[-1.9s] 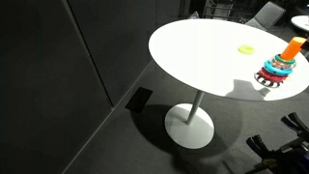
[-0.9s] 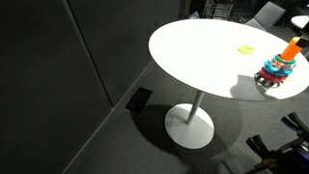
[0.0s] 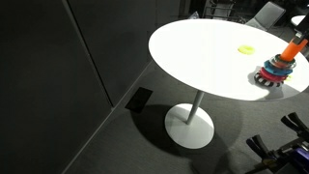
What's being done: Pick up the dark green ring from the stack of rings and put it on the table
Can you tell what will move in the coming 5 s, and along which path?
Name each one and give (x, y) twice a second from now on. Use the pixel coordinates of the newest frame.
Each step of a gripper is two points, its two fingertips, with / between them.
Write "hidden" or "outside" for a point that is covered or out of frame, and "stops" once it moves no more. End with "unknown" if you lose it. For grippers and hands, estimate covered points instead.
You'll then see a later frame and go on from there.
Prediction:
gripper: outside/(296, 44) outside/(289, 46) (306, 47)/(282, 49) (303, 53)/(279, 55) (304, 55)/(279, 56) (303, 55)/(278, 56) (302, 55)/(277, 55) (307, 54)/(282, 54) outside/(285, 55) (307, 57)/(282, 58) (301, 61)/(277, 62)

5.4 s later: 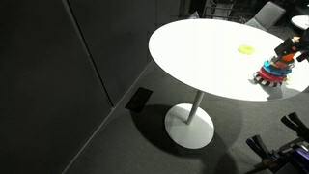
gripper: (297, 61)/(274, 62) (297, 60)/(274, 61) (292, 59)/(276, 60) (290, 55)/(277, 56) (290, 55)/(277, 54) (290, 53)/(276, 52) (298, 52)/(274, 51) (300, 52)/(276, 51) (300, 54)/(276, 52) (298, 56)/(275, 54) (295, 59)/(272, 57)

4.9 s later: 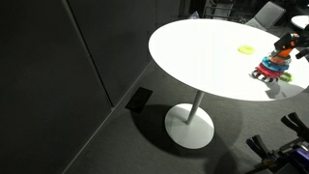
dark green ring: (281, 55) (280, 54) (281, 51) (283, 45) (285, 40) (293, 23) (302, 17) (306, 31) (303, 49) (299, 61) (295, 73)
ring stacking toy with orange post: (277, 60) (275, 59) (274, 58) (273, 58) (271, 58) (269, 57) stops
gripper: (296, 58)/(273, 56) (289, 59)/(272, 57) (288, 58)/(273, 56) (288, 54)/(272, 52) (294, 46)/(277, 43) (302, 30)/(285, 27) outside/(296, 18) outside/(300, 33) outside/(296, 53) outside/(293, 65) (307, 67)/(290, 68)

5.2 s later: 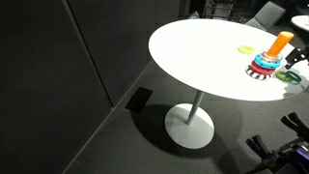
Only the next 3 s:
gripper: (307, 67)/(287, 68) outside/(287, 72) outside/(304, 68) outside outside outside outside

